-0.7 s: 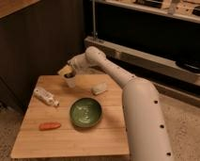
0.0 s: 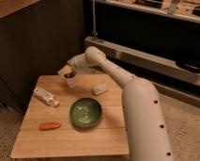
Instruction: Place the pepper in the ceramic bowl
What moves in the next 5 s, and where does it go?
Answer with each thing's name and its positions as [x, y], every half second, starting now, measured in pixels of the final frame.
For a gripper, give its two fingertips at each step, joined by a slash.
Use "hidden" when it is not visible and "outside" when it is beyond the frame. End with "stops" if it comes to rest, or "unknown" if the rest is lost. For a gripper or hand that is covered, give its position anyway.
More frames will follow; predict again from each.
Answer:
robot's right gripper: [58, 72]/[67, 62] [58, 72]/[67, 62] [58, 72]/[66, 62] [56, 73]/[64, 62] [53, 78]/[61, 66] [51, 84]/[59, 71] [50, 90]/[57, 76] [47, 96]/[53, 80] [44, 102]/[48, 85] [42, 106]/[45, 89] [41, 109]/[44, 92]

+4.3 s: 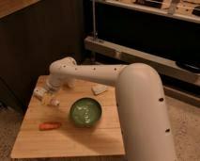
robot's right gripper: [41, 104]/[45, 87] [41, 108]/[44, 91] [40, 111]/[42, 93] [40, 113]/[42, 95] [39, 115]/[41, 97] [39, 116]/[40, 98] [39, 117]/[40, 99] [38, 118]/[39, 100] [38, 119]/[39, 101] [38, 120]/[38, 101] [38, 120]/[38, 102]

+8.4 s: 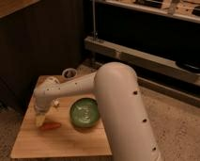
robot's right gripper: [35, 125]/[34, 106] [35, 125]/[34, 107] [39, 130]/[38, 111] [41, 133]/[41, 113] [45, 134]/[45, 114] [48, 134]/[49, 115] [48, 132]/[48, 117] [48, 130]/[48, 119] [47, 124]/[48, 119] [48, 130]/[48, 114] [47, 133]/[48, 112]

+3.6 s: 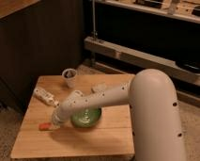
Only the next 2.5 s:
robot's right gripper: [48, 128]/[48, 120] [48, 125]/[48, 118] [47, 132]/[48, 113] [47, 133]/[48, 112] [46, 135]/[46, 114] [46, 135]/[46, 115]

